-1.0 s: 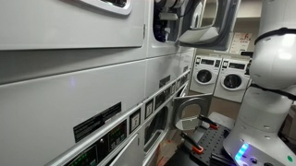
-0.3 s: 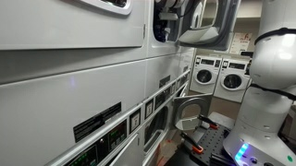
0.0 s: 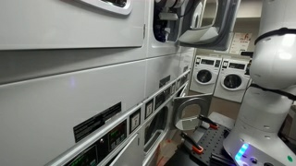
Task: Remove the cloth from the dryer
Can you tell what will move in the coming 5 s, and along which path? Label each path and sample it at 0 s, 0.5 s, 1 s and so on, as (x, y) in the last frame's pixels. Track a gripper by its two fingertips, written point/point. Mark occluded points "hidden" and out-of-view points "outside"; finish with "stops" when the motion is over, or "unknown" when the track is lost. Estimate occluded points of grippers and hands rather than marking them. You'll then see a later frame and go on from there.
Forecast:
gripper: (160, 32)/(151, 32) (160, 32)/(151, 32) (162, 34)/(153, 34) (162, 35)/(153, 35) (161, 36)/(152, 36) (157, 37)/(151, 37) (155, 37)/(153, 37) (155, 37)/(154, 37) (159, 30)/(159, 30) (163, 29)/(162, 29) (169, 28)/(169, 28)

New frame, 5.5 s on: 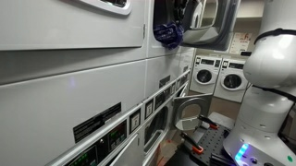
purple plaid cloth: (167, 35) (172, 39) (176, 44) (179, 52) (182, 58) (182, 63) (185, 81) (186, 110) (169, 135) (158, 151) (157, 151)
dryer door with window: (208, 18) (208, 18) (208, 18) (208, 18) (209, 18) (214, 18) (221, 19) (223, 19) stops
gripper: (178, 28)/(178, 28) (182, 34)/(181, 33) (187, 42)/(186, 42) (191, 55)/(191, 55) (199, 63)/(198, 63) (201, 69)/(200, 69) (196, 75)/(196, 75) (189, 75)/(188, 76) (188, 74)/(184, 75) (191, 72)/(183, 75) (187, 66)/(179, 69)

